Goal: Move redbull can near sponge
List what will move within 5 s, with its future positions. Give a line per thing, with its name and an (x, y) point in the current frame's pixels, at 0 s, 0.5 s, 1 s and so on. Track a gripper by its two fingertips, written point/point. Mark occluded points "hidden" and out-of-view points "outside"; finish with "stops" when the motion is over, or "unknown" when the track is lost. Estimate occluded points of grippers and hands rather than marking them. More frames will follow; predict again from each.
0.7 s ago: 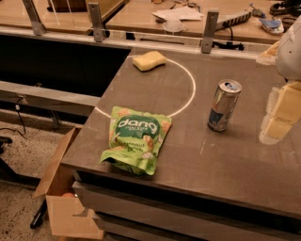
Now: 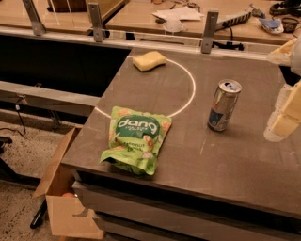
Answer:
silver and blue Red Bull can: (224, 105) (224, 105) (224, 105) (224, 105) (224, 105) (224, 105) (224, 105) (224, 105) (221, 104) (214, 92) (199, 65)
robot gripper with yellow fingers: (269, 137)/(268, 57) (273, 140)/(285, 71) (276, 143)/(299, 85) (264, 141)/(292, 85) (252, 139)/(282, 86) (237, 137)/(268, 86) (220, 137)/(246, 87) (206, 134)/(228, 89) (198, 121)/(214, 92) (192, 99)/(201, 84) (180, 71)/(189, 60)

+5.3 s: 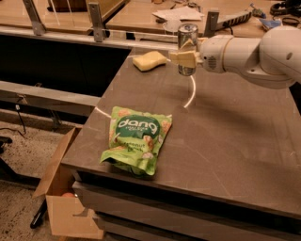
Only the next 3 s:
silver and blue Red Bull can: (188, 49) (183, 52) (177, 55) (174, 57) (173, 56) (172, 55) (169, 53)
robot gripper with yellow fingers: (170, 56)/(180, 47) (166, 57)/(176, 48) (162, 58)/(172, 49) (159, 59)/(169, 50) (159, 59)/(168, 50) (158, 63)/(177, 47) (159, 71)/(196, 45)

